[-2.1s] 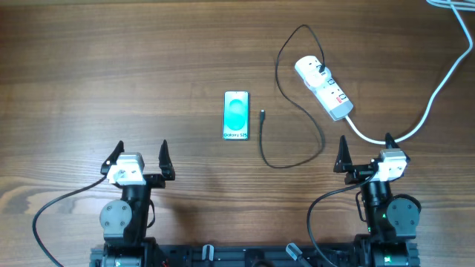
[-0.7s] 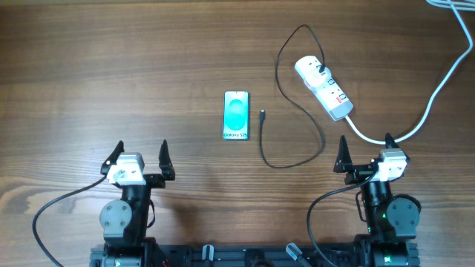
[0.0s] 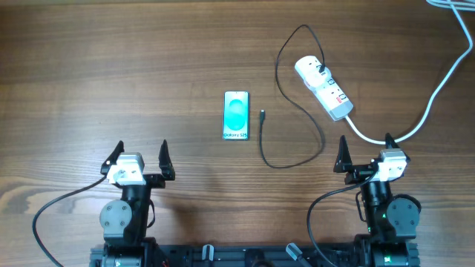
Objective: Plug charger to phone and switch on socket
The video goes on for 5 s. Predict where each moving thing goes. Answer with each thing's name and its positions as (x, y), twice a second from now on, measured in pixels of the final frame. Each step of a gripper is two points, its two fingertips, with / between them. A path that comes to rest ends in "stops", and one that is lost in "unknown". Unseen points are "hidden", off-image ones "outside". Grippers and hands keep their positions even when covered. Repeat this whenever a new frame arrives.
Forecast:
robot's left gripper: (123, 142)/(163, 142) (153, 136)/(189, 149) (155, 122)/(190, 159) (187, 68)/(207, 65) (198, 125)/(238, 120) (209, 103)/(248, 101) (220, 119)/(255, 118) (218, 112)/(251, 111) (221, 116)/(254, 115) (220, 117)/(252, 116) (218, 115)/(250, 115)

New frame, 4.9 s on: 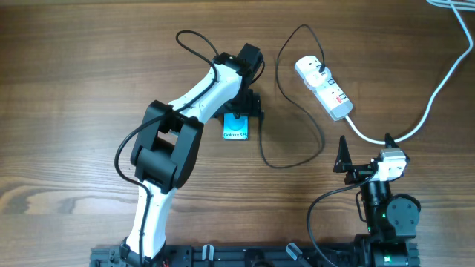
blue-screen smartphone: (236, 116) (236, 116) (236, 116) (236, 116) (236, 116) (236, 116) (236, 116) (236, 116) (235, 116) (226, 113) (226, 120)
robot's left gripper: (218, 116)/(251, 115) (221, 114)/(253, 113) (220, 117)/(252, 116) (223, 117)/(250, 117) (221, 117)/(250, 117) (225, 117)/(249, 117) (223, 117)/(249, 117) (224, 117)/(249, 117) (225, 117)/(248, 116) (214, 114)/(237, 113) (216, 125)/(238, 122)

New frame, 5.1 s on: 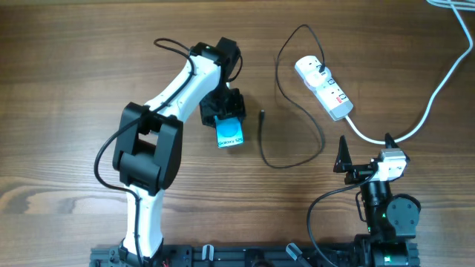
blue-screen smartphone: (227, 122) (244, 100) (244, 79) (242, 77) (240, 76) (240, 76) (239, 75) (235, 75) (232, 75) hidden hidden
robot's left gripper: (218, 126)/(241, 122) (242, 110)/(255, 93) (244, 88)/(246, 66) (240, 85)/(242, 63) (240, 85)/(241, 63) (240, 85)/(241, 63) (239, 84)/(240, 62) (231, 82)/(232, 58) stops
robot's right gripper: (343, 137)/(384, 134) (343, 137)/(384, 134) (343, 137)/(384, 134) (325, 148)/(325, 146) (328, 156)/(335, 144) (326, 127)/(364, 115) (277, 116)/(322, 107) (238, 84)/(282, 78) (217, 89)/(257, 86) (220, 79)/(248, 78) (224, 75)/(248, 75)

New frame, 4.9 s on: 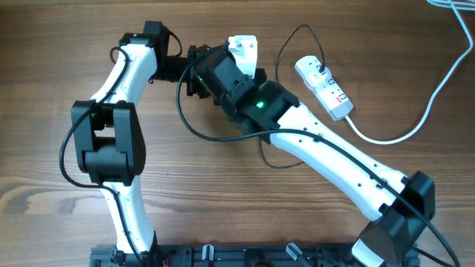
blue-screen smartphone: hidden hidden hidden hidden (237, 71) hidden hidden hidden hidden hidden (159, 93)
robot's left gripper: (231, 85)/(233, 61) (231, 85)/(233, 61) (231, 86)/(233, 61) (231, 88)/(233, 58) (231, 85)/(233, 63) (232, 82)/(232, 59) (232, 81)/(232, 61) (232, 77)/(232, 65) (232, 72)/(232, 71) (232, 74)/(232, 73) (200, 79)/(200, 78)
robot's right gripper: (225, 74)/(249, 74) (224, 74)/(243, 74) (230, 74)/(235, 74) (233, 74)/(234, 75) (246, 68)/(247, 68) (246, 77)/(246, 78) (240, 74)/(240, 76) (236, 75)/(236, 76) (233, 65)/(235, 87) (271, 61)/(282, 99) (308, 82)/(348, 102)

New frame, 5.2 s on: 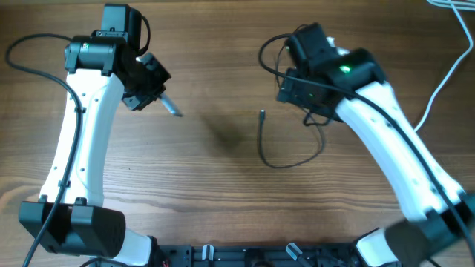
blue-screen smartphone: (159, 93) (149, 97) (148, 98) (148, 98) (148, 98) (148, 99) (148, 99) (148, 99) (149, 96) (192, 57) (221, 36)
black charger cable: (292, 99) (292, 99) (292, 99) (292, 99) (292, 99) (292, 99) (292, 99) (292, 99) (294, 99) (285, 94) (275, 99)
robot's left gripper: (158, 93)/(159, 92) (147, 97)/(148, 97) (147, 97)/(148, 96) (147, 97)/(148, 96) (147, 98)/(148, 97) (147, 98)/(148, 97) (147, 98)/(148, 97) (147, 98)/(148, 97) (148, 95)/(149, 95) (204, 43)/(204, 42) (223, 35)/(224, 35)
robot's right gripper: (288, 94)/(328, 107) (260, 115)/(280, 119) (255, 121)/(271, 124) (259, 123)/(266, 124) (259, 122)/(265, 123) (259, 121)/(263, 122) (258, 126)/(266, 126) (260, 126)/(263, 126) (265, 126)/(265, 126) (235, 127)/(235, 127) (232, 125)/(233, 125)

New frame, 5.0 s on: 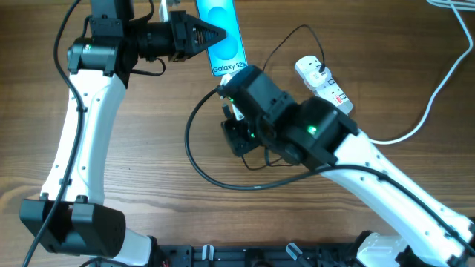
robot's right gripper: (232, 125)/(233, 125) (242, 118)/(242, 118) (231, 113)/(231, 112) (235, 108)/(235, 108) (235, 107)/(235, 107) (237, 105)/(237, 105) (236, 104)/(236, 104) (235, 104)/(236, 104) (234, 104)/(235, 104) (232, 103)/(232, 102) (228, 101)/(228, 101)

